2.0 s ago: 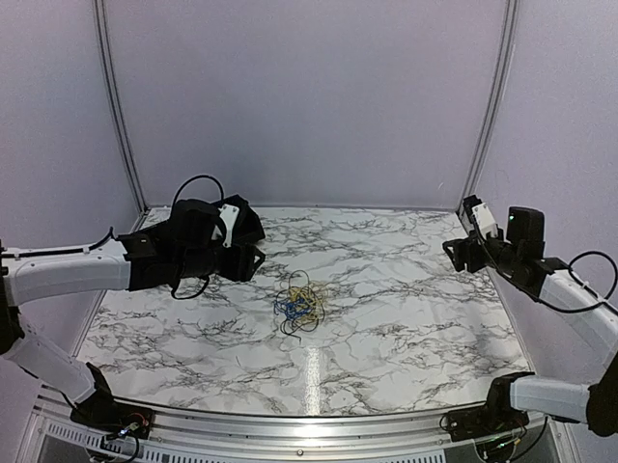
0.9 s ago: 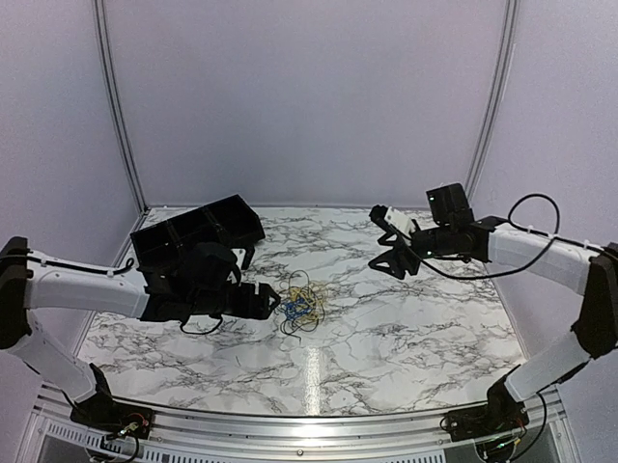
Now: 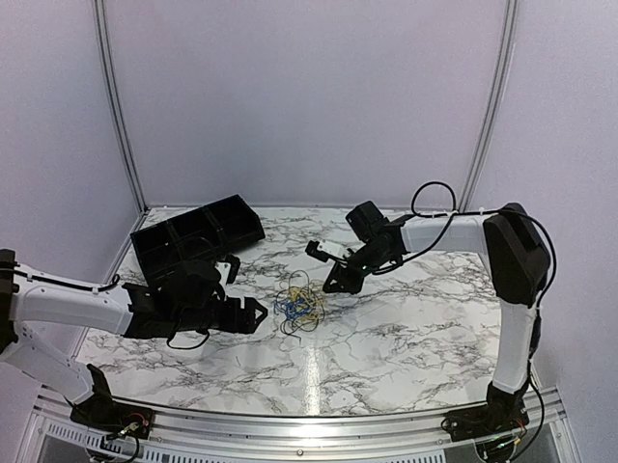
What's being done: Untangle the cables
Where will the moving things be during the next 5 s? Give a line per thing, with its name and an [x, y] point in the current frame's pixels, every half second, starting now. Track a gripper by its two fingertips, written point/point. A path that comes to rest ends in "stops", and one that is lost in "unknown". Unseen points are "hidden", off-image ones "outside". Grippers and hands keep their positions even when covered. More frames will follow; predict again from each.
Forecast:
yellow cable: [306, 304] [302, 309] [303, 309] [320, 233] [365, 163] [380, 165] [376, 222] [369, 277] [370, 274] stops
yellow cable with black band: [304, 302] [300, 309] [301, 316] [307, 319] [310, 320] [310, 321] [306, 325] [301, 331] stops
yellow cable: [308, 310] [302, 316] [302, 320] [307, 323] [310, 324] [310, 325] [307, 329] [302, 335] stops
blue cable: [293, 308] [286, 318] [284, 324] [288, 325] [289, 325] [289, 325] [286, 329] [283, 334] stops
black cable: [299, 309] [295, 321] [295, 325] [298, 324] [300, 323] [300, 323] [296, 327] [292, 331] stops
robot's left gripper: [237, 309]/[267, 313] [254, 284]/[286, 286] [281, 300]/[306, 302] [301, 311]/[315, 312] [303, 312]/[317, 313] [302, 312]/[317, 313] [284, 313]/[304, 316] [287, 295]/[306, 305] [339, 284]/[357, 298] [361, 292]/[368, 298] [370, 292]/[370, 292]
robot's right gripper: [325, 291]/[326, 288] [304, 289]/[304, 288] [306, 290]/[307, 289] [328, 168]/[328, 167] [377, 118]/[377, 118] [445, 74]/[445, 74] [403, 177]/[403, 177] [398, 225]/[398, 225] [402, 229]/[402, 229] stops

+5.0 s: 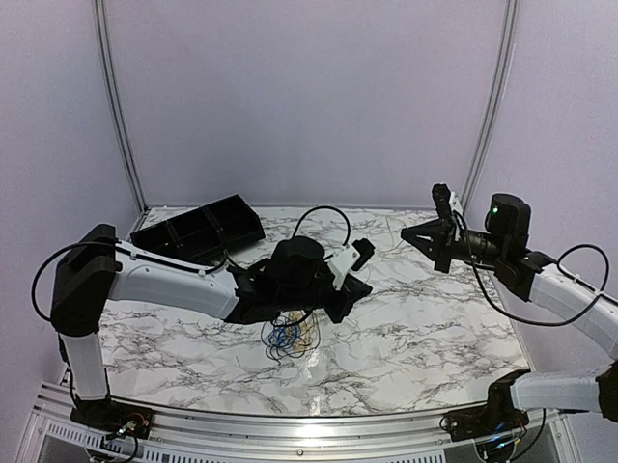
yellow cable: [371, 270] [321, 272] [238, 237] [160, 240] [159, 239] [155, 246] [155, 249] [157, 250] [158, 251] hidden hidden
robot's left gripper: [370, 292]/[370, 292] [341, 250]/[341, 250] [254, 218]/[254, 218] [177, 207]/[177, 207] [168, 213]/[168, 213] [161, 221]/[161, 221] [172, 235]/[172, 235] [161, 235]/[168, 233] [164, 231]/[174, 230] [217, 215]/[252, 225] [190, 209]/[228, 212]
robot's right gripper: [403, 233]/[403, 233] [388, 262]/[396, 249] [390, 261]/[399, 246] [393, 260]/[401, 244] [394, 259]/[403, 242] [394, 259]/[403, 242] [396, 259]/[405, 242] [396, 259]/[405, 242] [398, 258]/[407, 242] [397, 262]/[406, 245] [359, 270]/[363, 253]

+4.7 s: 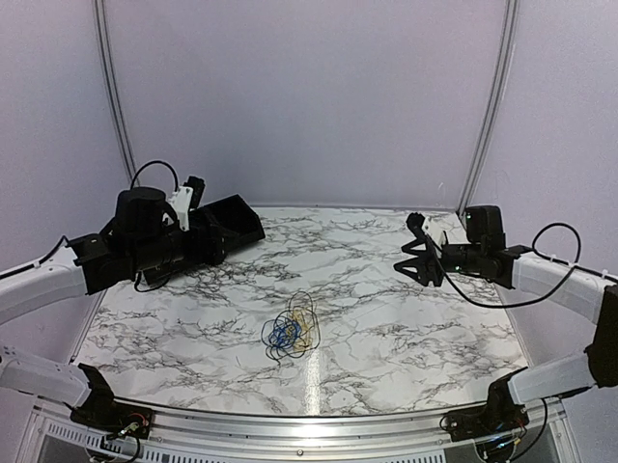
yellow cable with black band: [301, 331] [301, 331] [301, 331] [301, 331] [301, 330] [301, 329] [299, 324] [288, 300] [288, 295] [289, 279] [287, 213]
yellow cable: [302, 335] [302, 335] [302, 335] [302, 335] [302, 334] [302, 333] [300, 329] [289, 309] stops
blue cable: [283, 334] [283, 334] [283, 334] [283, 334] [283, 334] [283, 334] [281, 332] [269, 324] [267, 324] [265, 322] [253, 317]
black cable: [292, 331] [292, 331] [292, 331] [292, 331] [292, 331] [292, 331] [291, 330] [291, 328] [292, 326] [293, 323] [293, 315]
robot's left gripper: [204, 229]/[237, 236] [186, 212]/[220, 216] [208, 228]/[233, 237] [219, 240]/[244, 249] [215, 234]/[240, 240] [217, 232]/[241, 236] [230, 264]/[253, 269] [243, 277]/[262, 285] [266, 273]/[284, 277] [264, 284]/[281, 284] [253, 301]/[270, 300]
robot's right gripper: [394, 267]/[402, 250] [339, 280]/[340, 267] [313, 319]/[312, 304] [303, 310]/[302, 302] [304, 312]/[303, 301] [304, 314]/[304, 305] [304, 296]/[304, 296] [299, 269]/[299, 268] [296, 266]/[296, 266] [300, 229]/[300, 229] [328, 144]/[328, 143]

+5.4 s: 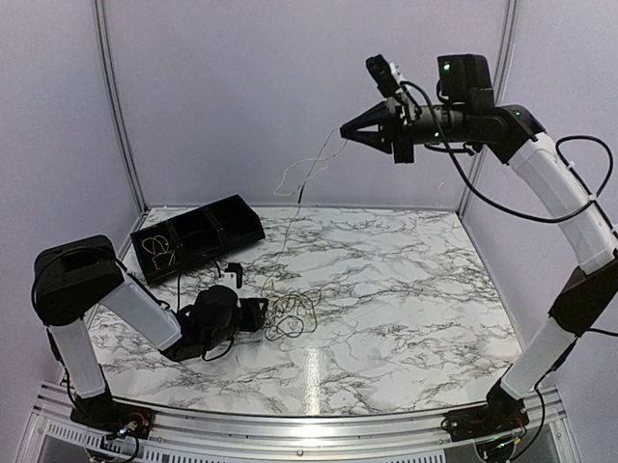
yellow cable with black band: [296, 205] [339, 156] [339, 191] [353, 235] [354, 231] [357, 229] [358, 228] [354, 231] [352, 235] [332, 248] [323, 171]
robot's left gripper: [251, 302]/[267, 302] [252, 308]/[268, 309] [249, 294]/[269, 298] [288, 264]/[307, 278] [341, 263]/[352, 275] [348, 268]/[356, 278] [356, 265]/[362, 272] [341, 280]/[351, 292] [352, 256]/[358, 262] [344, 237]/[344, 237] [322, 106]/[322, 106]
robot's right gripper: [343, 132]/[343, 132] [401, 58]/[401, 57] [381, 127]/[381, 126] [390, 186]/[390, 186] [390, 178]/[390, 178] [390, 177]/[390, 177] [390, 175]/[390, 175] [389, 179]/[389, 179] [389, 179]/[389, 179] [386, 199]/[393, 187] [373, 230]/[379, 215]

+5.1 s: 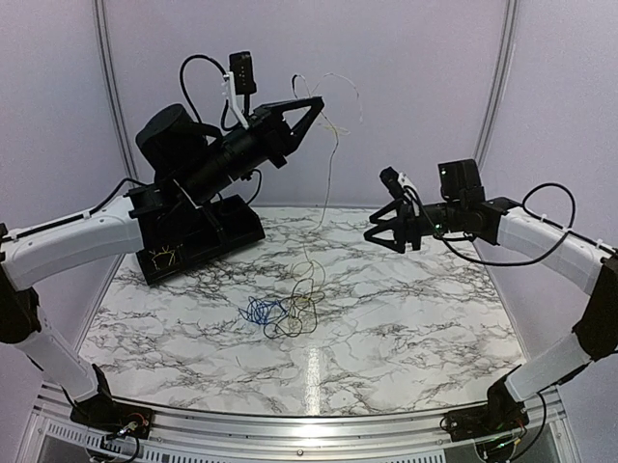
yellow cable with black band: [322, 159] [314, 157] [299, 121] [272, 139] [243, 175] [214, 211] [176, 228] [154, 208] [155, 217] [158, 229] [156, 240]
robot's left gripper: [321, 103]/[321, 103] [318, 92]/[318, 92] [297, 28]/[297, 28] outside [257, 101]/[257, 101] [243, 183]/[243, 183] [188, 192]/[188, 192] [154, 179]/[154, 179] [163, 160]/[163, 160] [161, 201]/[161, 201] [147, 220]/[147, 220]
robot's right gripper: [365, 237]/[370, 221] [317, 262]/[319, 239] [295, 290]/[296, 288] [299, 309]/[299, 309] [322, 264]/[326, 250] [381, 247]/[386, 231] [405, 266]/[413, 252] [404, 269]/[412, 253] [403, 272]/[411, 257] stops

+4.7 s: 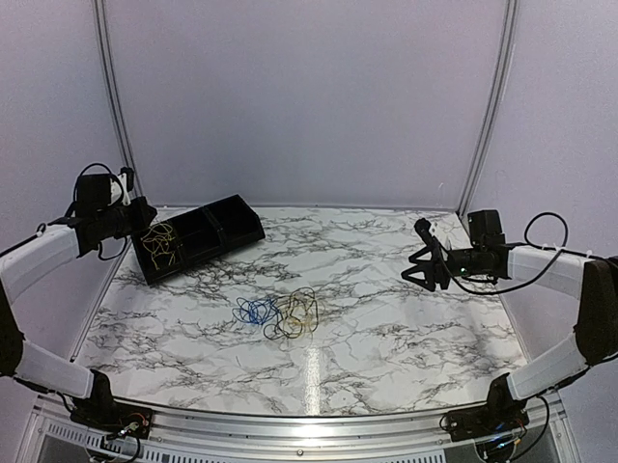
yellow cable with black band: [157, 235] [155, 243] [153, 249] [153, 252] [153, 252] [154, 249] [154, 249] [154, 249] [154, 249] hidden hidden
yellow cable: [300, 314] [300, 314] [300, 314] [300, 314] [300, 314] [300, 314] [300, 314] [300, 314] [300, 314] [301, 304] [302, 291]
robot's left gripper: [155, 212]/[155, 212] [148, 222]/[148, 222] [164, 234]/[164, 234] [161, 244]/[161, 244] [158, 246]/[167, 244] [136, 235]/[164, 228] [167, 212]/[201, 215] [175, 209]/[208, 208] [200, 215]/[227, 219] [212, 217]/[234, 220] [252, 251]/[274, 260]
robot's right gripper: [402, 275]/[410, 260] [403, 275]/[410, 260] [404, 275]/[411, 259] [404, 276]/[411, 261] [404, 276]/[412, 260] [404, 275]/[412, 260] [395, 271]/[402, 255] [335, 268]/[337, 257] [317, 309]/[319, 296] [316, 295]/[316, 295] [315, 251]/[315, 251]

